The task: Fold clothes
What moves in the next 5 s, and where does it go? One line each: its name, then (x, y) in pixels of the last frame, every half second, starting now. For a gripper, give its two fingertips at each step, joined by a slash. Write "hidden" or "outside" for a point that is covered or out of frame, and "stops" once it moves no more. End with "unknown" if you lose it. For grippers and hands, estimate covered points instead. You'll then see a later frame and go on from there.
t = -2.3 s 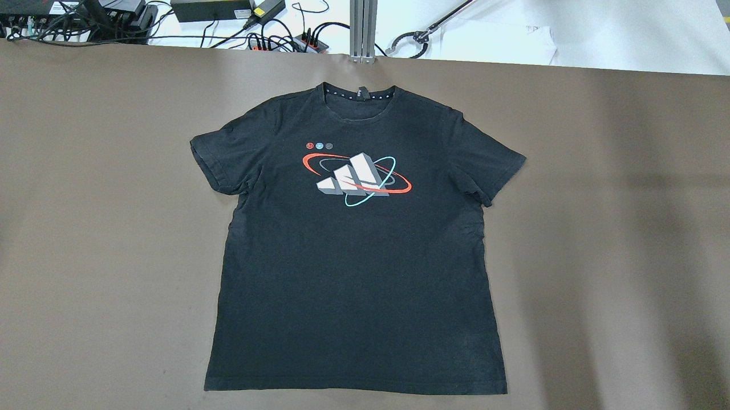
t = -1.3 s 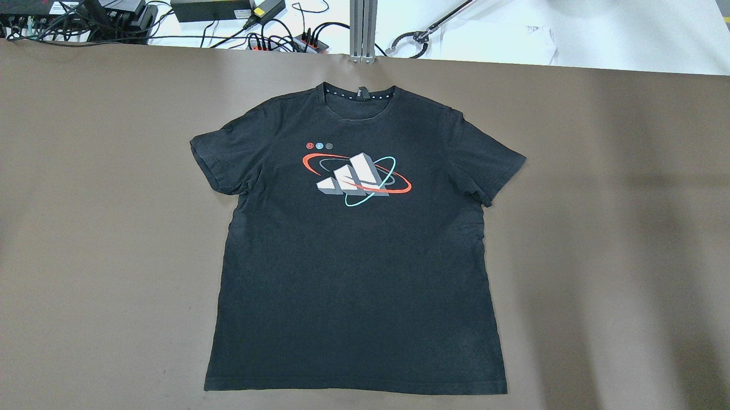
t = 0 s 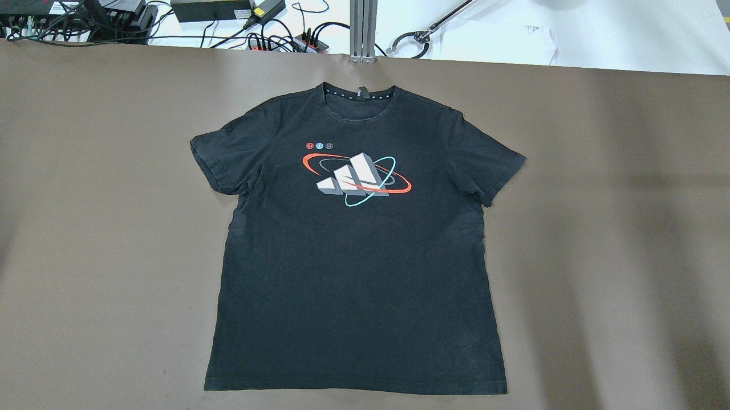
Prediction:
robot's left gripper: outside outside outside (90, 84)/(124, 100) (162, 112)/(193, 125) (179, 131)/(208, 143) (193, 138)/(205, 144) (199, 139)/(200, 139) (211, 130)/(212, 130) (250, 126)/(251, 126) (301, 141)/(302, 141)
robot's right gripper: outside outside (716, 137)/outside (591, 141)/(631, 134) (549, 152)/(587, 147) (544, 156)/(582, 150) stops

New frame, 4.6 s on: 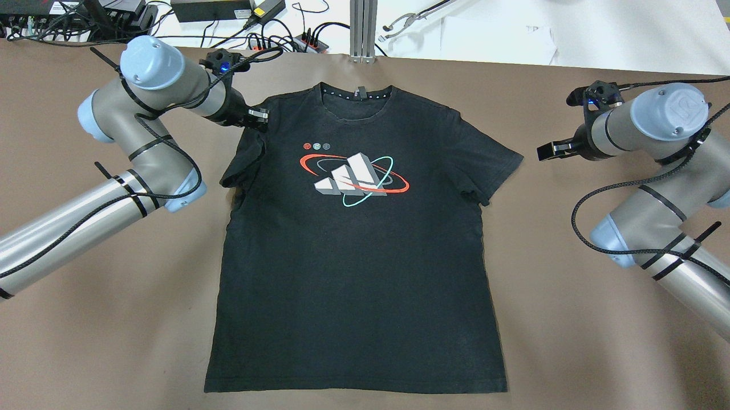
robot's left gripper: (266, 129)/(267, 129) (307, 145)/(308, 145) (322, 153)/(322, 153) (326, 155)/(332, 155) (319, 154)/(352, 154) (317, 156)/(353, 156) (316, 157)/(352, 158) (316, 157)/(352, 158) (317, 157)/(352, 158) (310, 152)/(346, 152) (278, 136)/(313, 138)
robot's right gripper: (544, 157)/(582, 150) (544, 157)/(582, 151) (544, 158)/(582, 152) (542, 160)/(580, 154) (540, 159)/(578, 153) (521, 143)/(555, 142) (508, 149)/(539, 151) (504, 153)/(532, 156) (510, 154)/(517, 155) (493, 136)/(493, 136) (429, 105)/(429, 106)

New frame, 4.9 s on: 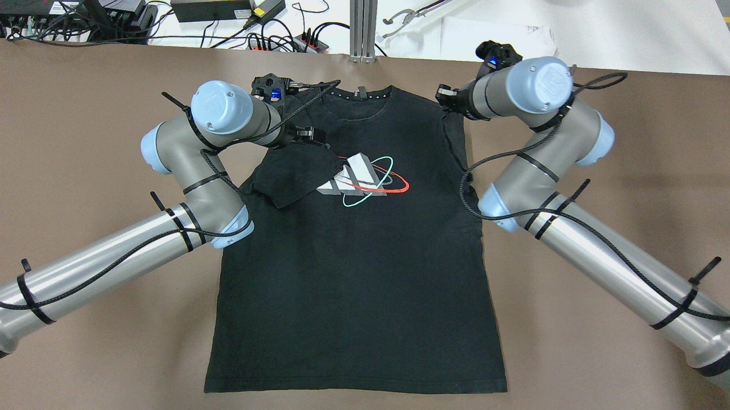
robot's left gripper: (284, 139)/(320, 141) (271, 131)/(306, 134) (271, 130)/(306, 133) (265, 136)/(301, 134) (220, 202)/(255, 192) (175, 303)/(208, 292) (174, 386)/(208, 377) (185, 403)/(219, 395) (202, 395)/(223, 390) (201, 384)/(220, 379) (212, 381)/(229, 376)
robot's right gripper: (447, 108)/(447, 108) (391, 133)/(392, 133) (370, 144)/(392, 150) (366, 144)/(403, 155) (399, 228)/(435, 243) (433, 323)/(468, 341) (465, 372)/(499, 388) stops

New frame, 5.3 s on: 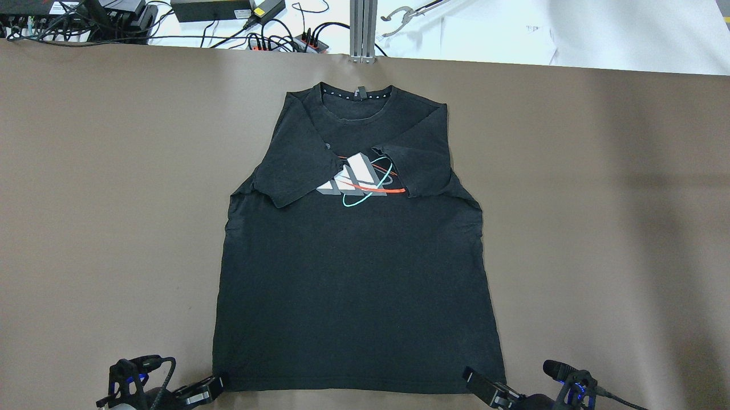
black printed T-shirt: (356, 251) (356, 251) (356, 251) (356, 251) (356, 249) (357, 238) (355, 211) (345, 237) (328, 306) (325, 314) (326, 296)
robot's left gripper: (218, 379)/(230, 376) (223, 377)/(224, 377) (225, 378)/(226, 378) (225, 378)/(226, 378) (227, 375)/(227, 375) (228, 329)/(229, 329) (217, 238)/(218, 238) (182, 261)/(184, 261) outside (170, 345)/(171, 345) (186, 242)/(187, 242)
robot's right gripper: (467, 371)/(501, 388) (478, 372)/(513, 388) (492, 375)/(522, 388) (495, 377)/(503, 380) (493, 377)/(494, 378) (480, 337)/(481, 338) (481, 254)/(482, 255) (486, 308)/(488, 308) outside outside (483, 324)/(485, 324)

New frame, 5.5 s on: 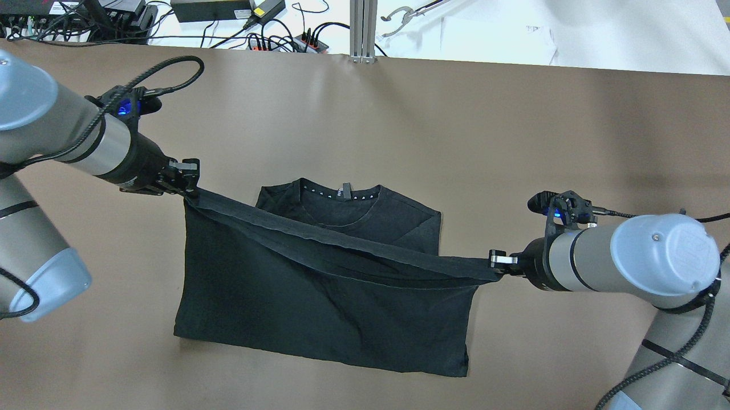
black printed T-shirt: (326, 280) (328, 273) (327, 271) (326, 271) (326, 271) (326, 271) (326, 271) (325, 268) (324, 263) (323, 259) (321, 235)
robot's left gripper: (195, 194)/(196, 194) (217, 173)/(218, 173) (226, 172)/(228, 172) (192, 168)/(219, 170) (154, 217)/(190, 224) (154, 278)/(186, 288) (169, 295)/(199, 305) (184, 299)/(197, 303) (191, 304)/(191, 304) (178, 260)/(179, 260) (203, 169)/(203, 170)
robot's right gripper: (497, 269)/(498, 269) (484, 245)/(485, 246) (473, 239)/(476, 239) (460, 231)/(489, 233) (454, 232)/(496, 234) (452, 234)/(494, 236) stops

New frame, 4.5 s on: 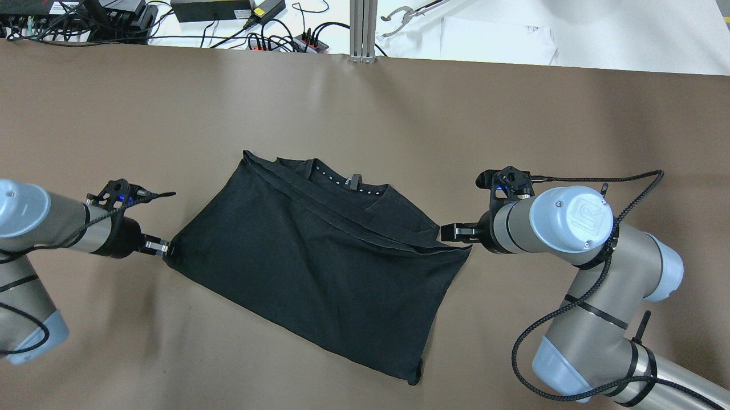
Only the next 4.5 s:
black printed T-shirt: (323, 259) (321, 234) (321, 212) (323, 205) (324, 202) (324, 202) (324, 202) (326, 205) (331, 216) (339, 232)
robot's left gripper: (178, 257)/(179, 257) (204, 167)/(205, 167) (250, 108)/(251, 108) (261, 83)/(267, 85) (221, 58)/(252, 64) (212, 64)/(247, 71) (211, 66)/(246, 73) (211, 67)/(245, 74) (209, 68)/(244, 75) (213, 74)/(247, 81)
robot's right gripper: (449, 236)/(491, 237) (450, 236)/(491, 238) (449, 237)/(490, 238) (445, 239)/(486, 240) (425, 234)/(464, 245) (401, 243)/(430, 265) (391, 258)/(416, 278) (394, 267)/(400, 272) (405, 279)/(406, 280) (410, 309)/(411, 310)

